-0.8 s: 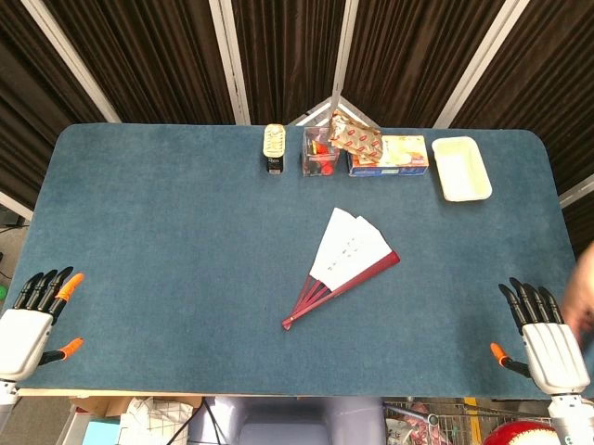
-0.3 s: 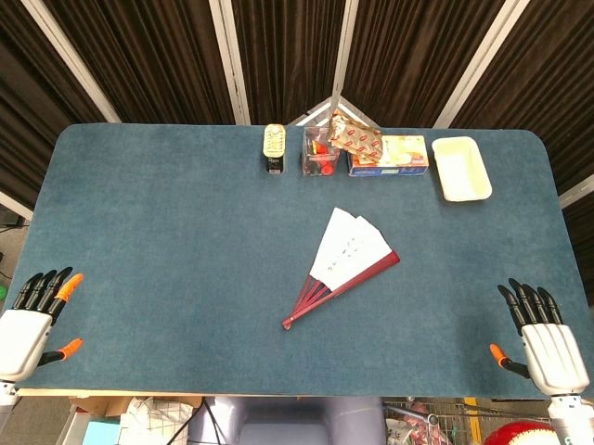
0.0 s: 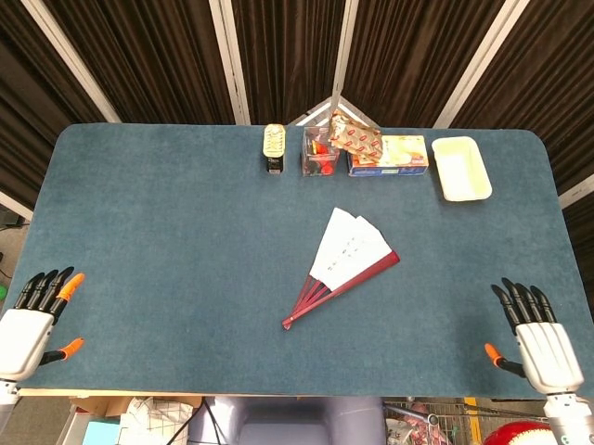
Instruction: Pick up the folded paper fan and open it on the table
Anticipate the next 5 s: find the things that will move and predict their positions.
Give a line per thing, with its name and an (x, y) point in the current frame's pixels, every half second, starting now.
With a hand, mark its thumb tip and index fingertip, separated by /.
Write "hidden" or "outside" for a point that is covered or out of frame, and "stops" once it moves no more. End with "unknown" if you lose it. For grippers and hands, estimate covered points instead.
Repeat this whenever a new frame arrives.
white paper folding fan with red ribs: (344, 261) (344, 261) (344, 261) (344, 261) (344, 261) (344, 261) (344, 261) (344, 263) (340, 257) (327, 252) (316, 247)
left robot hand: (83, 339)/(84, 274) (82, 338)/(82, 273) (82, 337)/(81, 272) (84, 336)/(84, 272) (85, 335)/(84, 270) (86, 334)/(85, 269) (86, 333)/(85, 268) (87, 333)/(86, 269) (89, 332)/(87, 267) (114, 303)/(117, 239) (162, 272)/(172, 221)
right robot hand: (486, 345)/(492, 285) (438, 332)/(437, 288) (394, 321)/(386, 287) (362, 316)/(352, 280) (345, 310)/(339, 285) (331, 308)/(326, 288) (326, 311)/(322, 293) (326, 305)/(323, 293) (324, 282)/(324, 272) (316, 257)/(317, 248) (309, 244)/(311, 236)

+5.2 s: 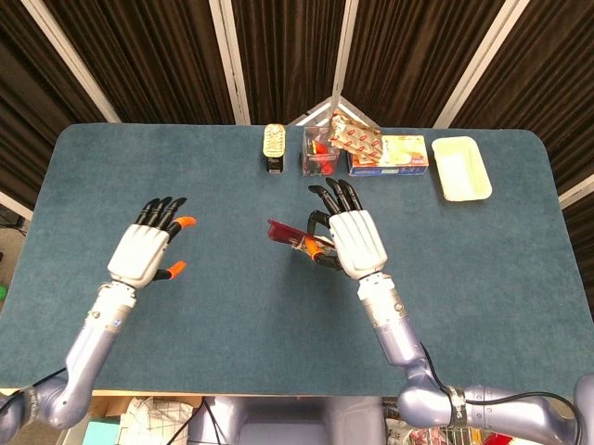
white paper folding fan with red ribs: (314, 244) (306, 244) (302, 246) (298, 249) (296, 253) (300, 246) (313, 228) (323, 225) (330, 223) (336, 228) (329, 240)
left robot hand: (184, 263)/(195, 221) (236, 257)/(246, 223) (260, 258)/(269, 229) (272, 260)/(280, 235) (273, 260)/(276, 240) (245, 246)/(248, 235) (210, 227)/(211, 217) (201, 220)/(202, 211) (211, 219)/(211, 212) (217, 225)/(217, 218) (212, 239)/(213, 231)
right robot hand: (307, 240)/(310, 233) (300, 240)/(303, 233) (295, 243)/(298, 236) (292, 246)/(295, 238) (292, 247)/(294, 241) (310, 243)/(312, 236) (344, 234)/(346, 226) (362, 232)/(364, 224) (375, 229)/(377, 222) (386, 236)/(388, 229) (389, 262)/(390, 254)

